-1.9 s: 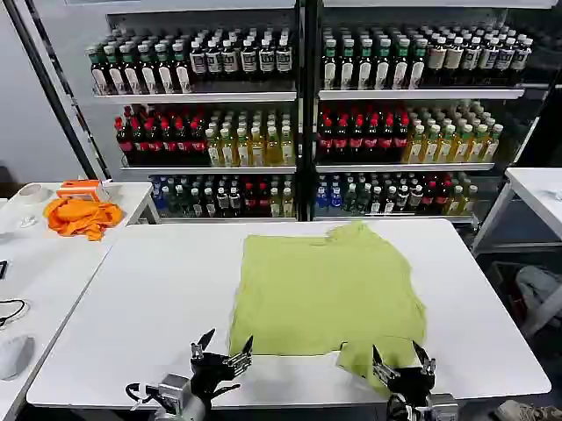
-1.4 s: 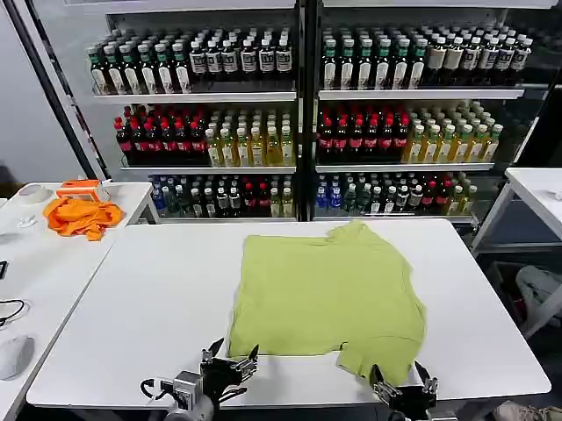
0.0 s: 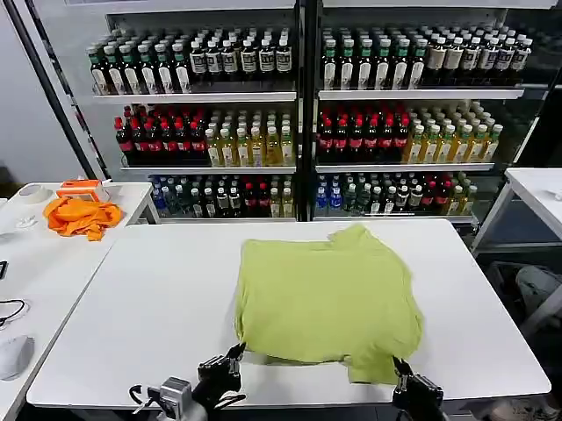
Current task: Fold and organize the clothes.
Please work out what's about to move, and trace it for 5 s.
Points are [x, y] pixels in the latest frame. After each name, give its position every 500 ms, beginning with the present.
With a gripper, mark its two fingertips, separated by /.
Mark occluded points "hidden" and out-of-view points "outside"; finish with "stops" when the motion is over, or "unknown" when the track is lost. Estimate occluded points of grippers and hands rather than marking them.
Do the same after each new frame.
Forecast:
green T-shirt: [329, 301] [325, 296] [324, 284] [324, 283] [324, 282] [324, 282] [325, 283] [325, 289] [315, 304] [306, 319] [303, 325]
robot's left gripper: [246, 346]/[247, 346] [240, 338]/[241, 338] [243, 318]/[243, 318] [234, 296]/[262, 303] [232, 298]/[260, 305] [244, 312]/[245, 312] [243, 317]/[244, 317] [243, 320]/[243, 320] [231, 336]/[231, 336] [191, 360]/[223, 369] [174, 335]/[206, 343]
robot's right gripper: [396, 349]/[396, 349] [397, 321]/[397, 321] [392, 289]/[392, 289] [372, 290]/[402, 284] [378, 293]/[408, 288] [398, 309]/[410, 308] [404, 317]/[404, 317] [403, 322]/[403, 322] [393, 339]/[393, 339] [373, 357]/[405, 348] [375, 315]/[406, 307]

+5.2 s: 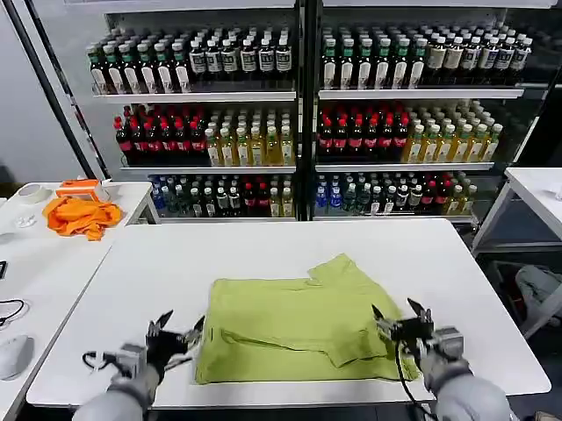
green T-shirt: [303, 325] [302, 325] [301, 325] [301, 325] [301, 325] [303, 323] [305, 324] [305, 336] [305, 339] stops
robot's left gripper: [175, 315]/[206, 321] [189, 283]/[216, 287] [212, 280]/[213, 280] [218, 283]/[219, 284] [221, 280]/[222, 280] [222, 272]/[222, 272] [220, 280]/[220, 280] [216, 302]/[217, 302] [202, 312]/[229, 316] [208, 310]/[237, 311] [231, 318]/[232, 318]
robot's right gripper: [370, 294]/[400, 288] [345, 267]/[371, 263] [342, 262]/[342, 262] [339, 264]/[339, 264] [342, 261]/[342, 261] [351, 249]/[351, 249] [363, 265]/[363, 265] [377, 301]/[377, 301] [364, 320]/[394, 318] [366, 327]/[397, 325] [365, 327]/[397, 324]

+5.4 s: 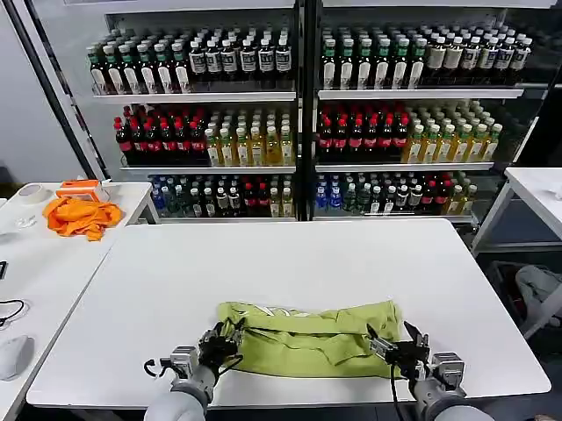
green T-shirt: [309, 339] [293, 338] [233, 329] [215, 323] [238, 324] [239, 325] [241, 327] [242, 327] [243, 327] [246, 325] [232, 317]
robot's left gripper: [237, 323]/[237, 323] [226, 321]/[227, 321] [149, 300]/[150, 300] [158, 282]/[159, 282] [236, 297]/[246, 292] [250, 308]/[274, 302] [195, 305]/[221, 299] [186, 323]/[212, 315] [215, 321]/[216, 320] [220, 315]/[221, 314] [209, 303]/[209, 303]
robot's right gripper: [368, 323]/[400, 320] [371, 318]/[403, 316] [370, 312]/[401, 310] [365, 313]/[397, 310] [366, 309]/[397, 307] [363, 309]/[395, 306] [363, 308]/[394, 305] [365, 308]/[397, 306] [368, 306]/[400, 304] [369, 306]/[402, 304] [370, 301]/[402, 299]

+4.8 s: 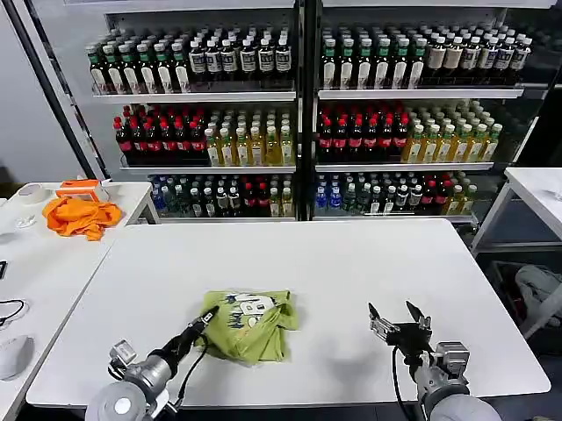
green T-shirt: [249, 325] [201, 310] [145, 302] [154, 304] [198, 312] [211, 317] [213, 318] [213, 318] [214, 318] [237, 308] [276, 296]
robot's left gripper: [218, 310]/[218, 309] [157, 281]/[158, 281] [104, 261]/[104, 260] [181, 297]/[182, 297] [227, 299]/[254, 315] [219, 284]/[249, 293] [172, 287]/[204, 288] [162, 294]/[195, 293] [163, 296]/[196, 295] [166, 296]/[198, 296] [175, 297]/[206, 297]
robot's right gripper: [370, 303]/[402, 301] [367, 295]/[399, 294] [362, 291]/[394, 290] [367, 288]/[399, 287] [355, 288]/[387, 286] [306, 288]/[335, 287] [247, 303]/[274, 304] [250, 309]/[251, 309] [257, 307]/[257, 307] [274, 297]/[274, 297] [310, 282]/[334, 277]

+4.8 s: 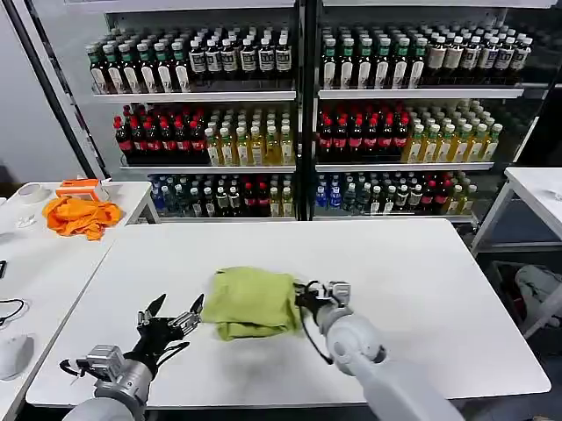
green T-shirt: [252, 302] [298, 291] [301, 290] [301, 290] [302, 290] [303, 290] [305, 293] [304, 299] stops
robot's left gripper: [171, 297]/[203, 296] [186, 299]/[216, 299] [217, 303]/[245, 304] [244, 304]/[271, 305] [263, 302]/[263, 302] [265, 303]/[266, 303] [269, 303]/[269, 303] [275, 309]/[275, 309] [273, 334]/[301, 341] [260, 334]/[288, 342] [244, 328]/[272, 333]
robot's right gripper: [298, 285]/[298, 285] [333, 274]/[357, 267] [355, 265]/[382, 257] [370, 276]/[398, 269] [374, 280]/[403, 274] [375, 283]/[404, 278] [374, 283]/[404, 279] [372, 284]/[401, 280] [363, 283]/[392, 278] [339, 280]/[351, 280] [331, 278]/[331, 278]

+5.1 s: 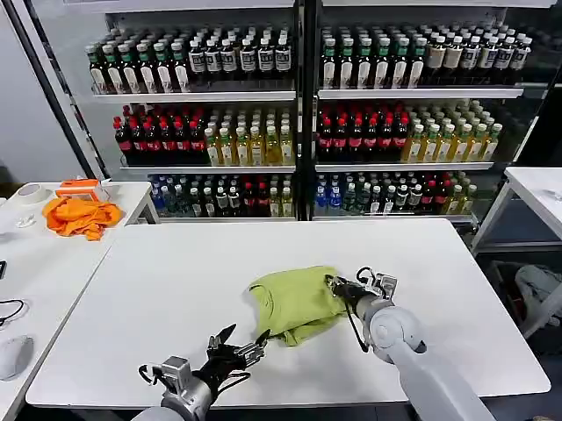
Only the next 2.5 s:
robot's left gripper: [241, 327]/[270, 332] [233, 332]/[262, 336] [220, 317]/[250, 320] [176, 282]/[210, 284] [165, 274]/[202, 277] [165, 273]/[201, 275]
robot's right gripper: [331, 277]/[331, 277] [344, 282]/[344, 282] [351, 279]/[380, 280] [371, 276]/[404, 272] [376, 283]/[411, 279] [382, 285]/[419, 281]

